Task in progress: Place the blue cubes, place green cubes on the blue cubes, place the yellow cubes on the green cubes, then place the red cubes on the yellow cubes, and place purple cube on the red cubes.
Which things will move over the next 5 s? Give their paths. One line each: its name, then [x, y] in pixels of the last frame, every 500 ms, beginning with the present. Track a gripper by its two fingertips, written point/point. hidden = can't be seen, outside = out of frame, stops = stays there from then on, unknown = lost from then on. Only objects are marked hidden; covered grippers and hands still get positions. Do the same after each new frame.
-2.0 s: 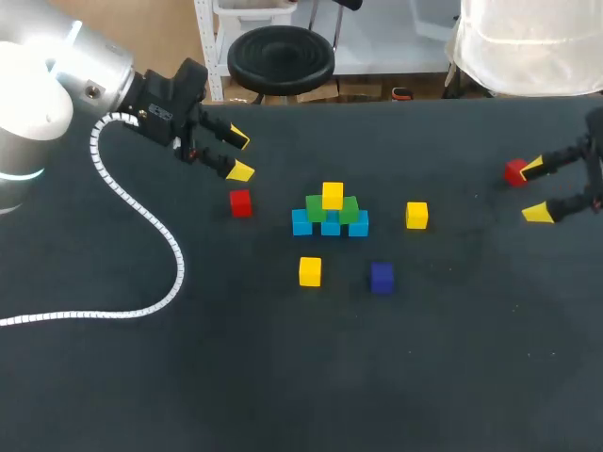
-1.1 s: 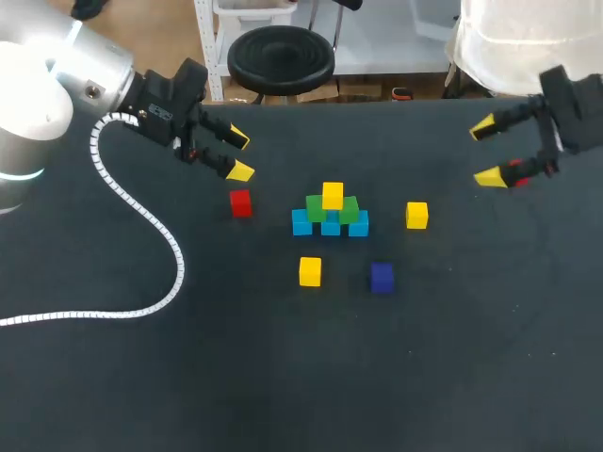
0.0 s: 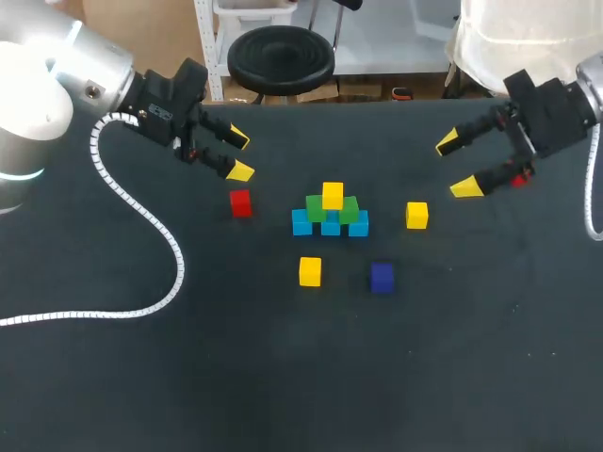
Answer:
robot's right gripper: [452, 190]/[439, 152] [420, 213]/[408, 177] [437, 235]/[424, 199] [434, 236]/[420, 202] [436, 228]/[421, 193] [428, 224]/[413, 191] [423, 225]/[408, 194] [420, 226]/[409, 198] [421, 225]/[416, 208] [420, 227]/[416, 215] [417, 239]/[412, 206]

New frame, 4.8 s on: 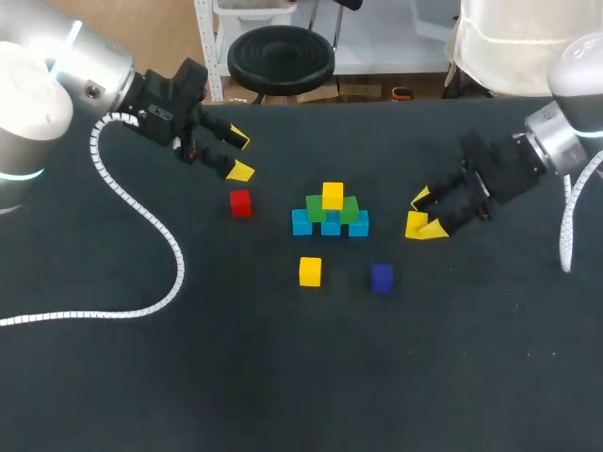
yellow cube: [416, 225] [416, 225] [416, 225] [416, 225] [412, 219] [406, 210] [402, 206] [393, 198] [377, 198] [365, 192] [357, 189]
robot's right gripper: [422, 233]/[416, 208] [419, 245]/[416, 209] [423, 242]/[418, 205] [422, 236]/[418, 212] [417, 225]/[414, 212] [406, 209]/[402, 196] [406, 209]/[402, 196] [397, 202]/[393, 189] [377, 202]/[373, 189] [369, 194]/[365, 180] [360, 195]/[357, 181]

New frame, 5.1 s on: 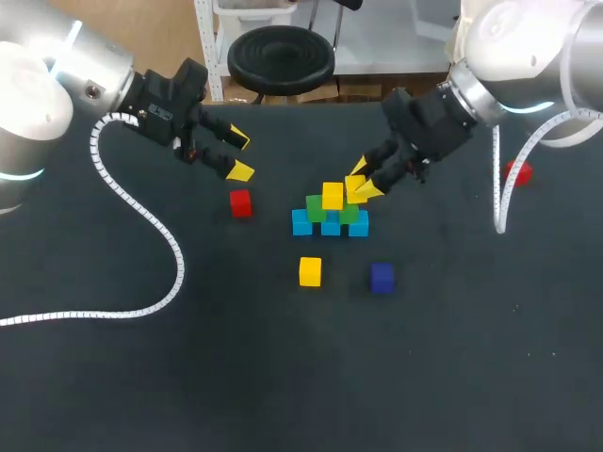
robot's right gripper: [359, 193]/[355, 180] [355, 194]/[351, 181] [354, 193]/[351, 180] [356, 196]/[353, 183] [356, 198]/[353, 185] [356, 199]/[353, 186] [355, 198]/[353, 185] [355, 199]/[352, 184] [358, 207]/[351, 170] [379, 201]/[371, 161] [400, 206]/[392, 163]

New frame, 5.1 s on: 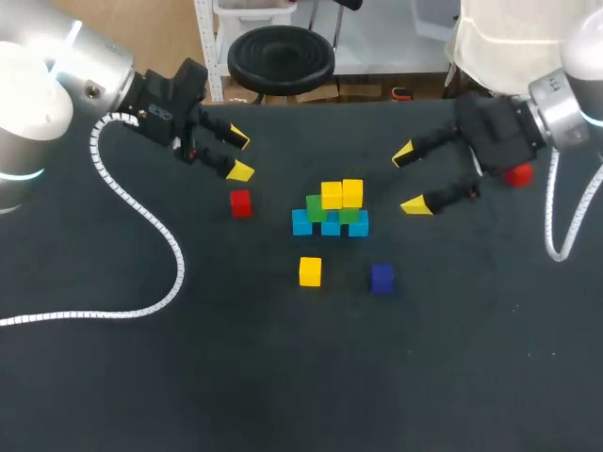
robot's left gripper: [245, 145]/[249, 174] [245, 145]/[248, 174] [245, 145]/[249, 174] [248, 177]/[247, 214] [249, 240]/[243, 283] [269, 257]/[258, 297] [287, 258]/[271, 300] [307, 251]/[293, 293] [305, 243]/[298, 285] [305, 248]/[300, 291] [307, 256]/[304, 295]
robot's right gripper: [405, 207]/[397, 164] [425, 218]/[418, 173] stops

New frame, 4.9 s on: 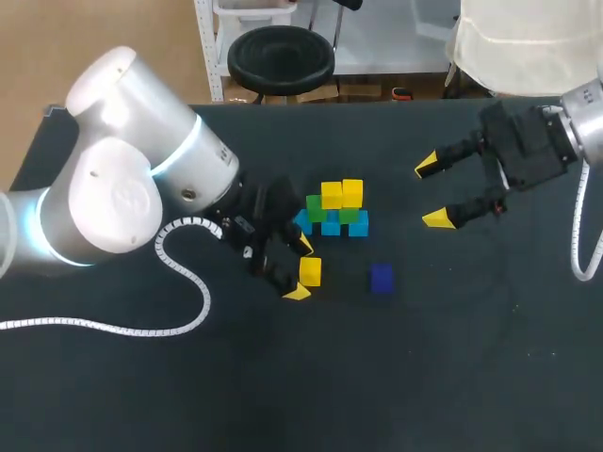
yellow cube: [310, 272] [311, 273] [301, 275] [287, 279] [272, 282] [268, 284] [268, 284] [272, 275] [282, 245] [290, 224] [296, 213]
robot's left gripper: [307, 255]/[304, 295] [310, 262]/[308, 293] [308, 270]/[307, 287] [282, 275]/[284, 289] [261, 272]/[264, 295] [256, 260]/[269, 304] [262, 274]/[269, 300] [268, 272]/[271, 287] [278, 231]/[280, 247] [290, 206]/[291, 221] [294, 200]/[295, 215]

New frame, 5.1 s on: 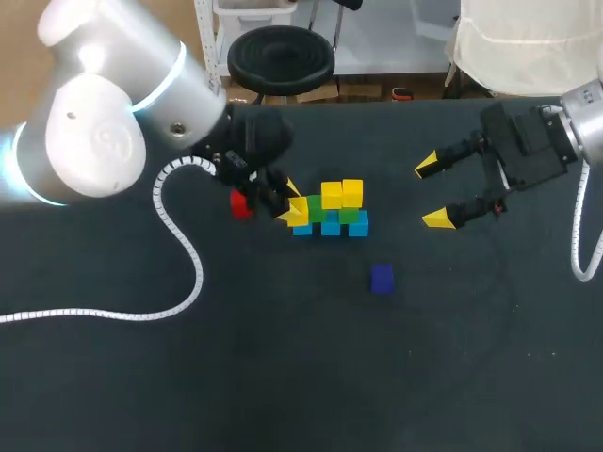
yellow cube: [297, 212] [299, 191] [303, 192] [305, 189] stops
robot's left gripper: [294, 201]/[295, 215] [295, 180]/[296, 195] [299, 182]/[300, 195] [300, 180]/[302, 193] [303, 179]/[304, 192] [304, 180]/[305, 193] [304, 180]/[305, 193] [303, 179]/[305, 192] [303, 172]/[303, 185] [306, 175]/[306, 188] [306, 176]/[307, 190]

